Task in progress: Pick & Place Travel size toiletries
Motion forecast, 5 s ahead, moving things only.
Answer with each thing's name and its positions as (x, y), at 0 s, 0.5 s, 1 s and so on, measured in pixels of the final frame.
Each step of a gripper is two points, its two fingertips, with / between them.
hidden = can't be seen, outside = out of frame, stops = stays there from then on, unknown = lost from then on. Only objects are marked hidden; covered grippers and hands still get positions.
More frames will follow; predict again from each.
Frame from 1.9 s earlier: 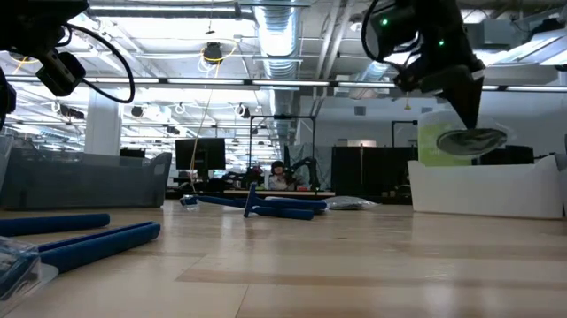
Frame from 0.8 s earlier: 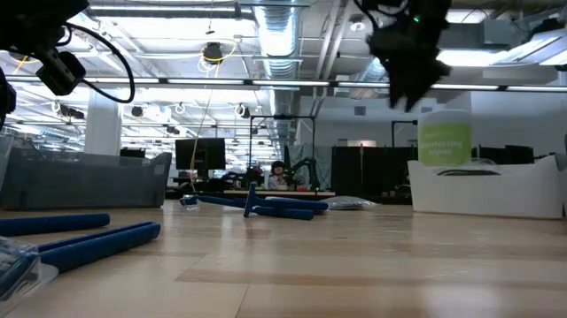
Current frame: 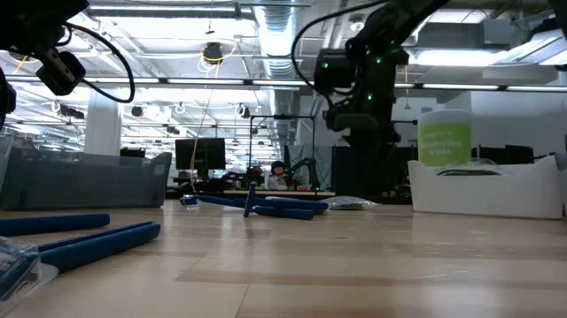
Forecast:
clear plastic toiletry packet: (348, 203) (347, 203) (347, 202) (330, 180) (355, 150) (391, 119) (428, 100) (484, 137) (489, 163) stops
robot's right gripper: (356, 180)/(367, 181) (363, 212)/(371, 210) (369, 215)/(370, 214) (350, 186)/(350, 186) (333, 138)/(333, 138) (383, 84)/(383, 84) (453, 101)/(453, 101) (517, 140)/(517, 140) (503, 145)/(516, 139) (372, 111)/(384, 121) (291, 135)/(306, 144)

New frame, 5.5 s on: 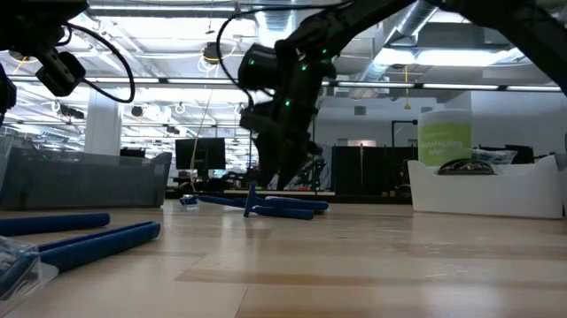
crinkled clear bag with dark contents: (291, 201) (295, 191) (300, 182) (320, 152) (361, 89) (387, 73) (493, 102) (503, 148) (497, 155) (491, 163) (489, 166)
robot's right gripper: (259, 183)/(275, 186) (274, 207)/(282, 208) (288, 201)/(288, 201) (289, 155)/(289, 155) (339, 95)/(339, 95) (364, 79)/(364, 79) (462, 111)/(462, 111) (476, 148)/(476, 148) (450, 150)/(461, 148) (398, 109)/(412, 112) (437, 138)/(440, 139)

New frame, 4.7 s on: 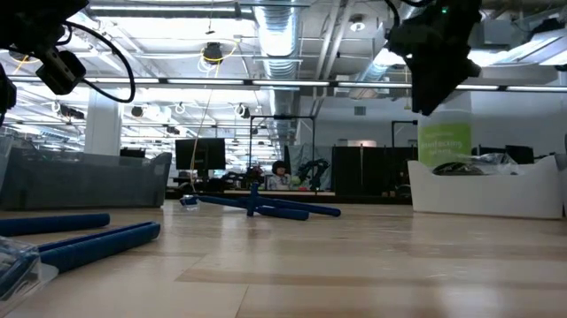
robot's left gripper: (85, 1)/(85, 1) (85, 1)/(85, 1) (85, 1)/(85, 0) (85, 0)/outside (97, 7)/(97, 6) outside (128, 14)/(128, 13) (134, 12)/(134, 12) outside outside outside
robot's right gripper: (410, 112)/(420, 115) (392, 118)/(392, 119) (314, 112)/(322, 126) outside outside outside outside outside outside (461, 21)/(461, 21) (454, 68)/(454, 68)

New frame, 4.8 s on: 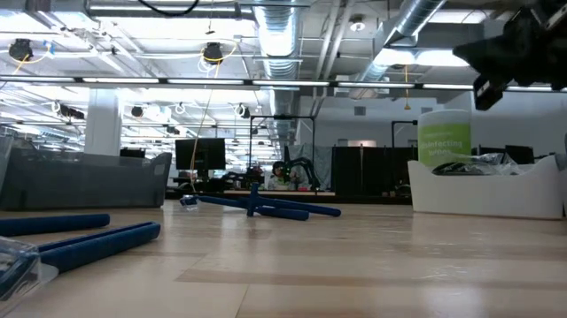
blue razor with clear cap: (214, 202) (214, 202) (214, 202) (214, 202) (214, 202) (212, 188) (206, 119) (189, 73) (135, 122) (101, 158) (99, 175)
robot's left gripper: outside (253, 31)/outside (247, 109)/(246, 98) (243, 175)/(237, 173) (239, 209)/(232, 210) (238, 211)/(237, 211) (254, 158)/(254, 158) (205, 62)/(206, 61) (147, 128)/(149, 127) (127, 172)/(129, 172) (116, 196)/(118, 196)
robot's right gripper: (455, 49)/(455, 49) (453, 71)/(453, 71) stops

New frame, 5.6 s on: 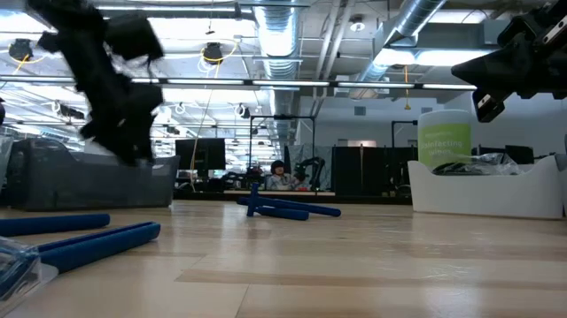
blue disposable razor: (291, 204) (291, 204) (291, 204) (291, 204) (291, 204) (291, 204) (292, 204) (290, 182) (269, 73) (186, 98) (134, 129)
robot's left gripper: (136, 173)/(152, 168) (246, 74)/(250, 58) (293, 123)/(293, 107) (280, 158)/(279, 147) (264, 173)/(262, 167) (266, 190)/(262, 188) (264, 191)/(263, 190) (266, 184)/(266, 183) (250, 68)/(251, 66) (171, 85)/(172, 83) (124, 112)/(126, 111)

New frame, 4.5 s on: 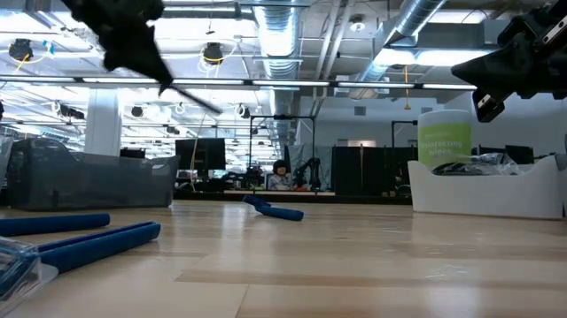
blue disposable razor: (190, 96) (137, 127) (125, 167) (119, 189) (117, 193) stops
robot's left gripper: (176, 81)/(177, 80) (125, 111)/(127, 110) (106, 147)/(109, 146) (105, 181)/(108, 181) (92, 187)/(104, 185) (137, 135)/(147, 125) (198, 57)/(199, 28) (238, 38)/outside (256, 77)/(243, 41) (256, 88)/(238, 58) (308, 135)/(290, 118)

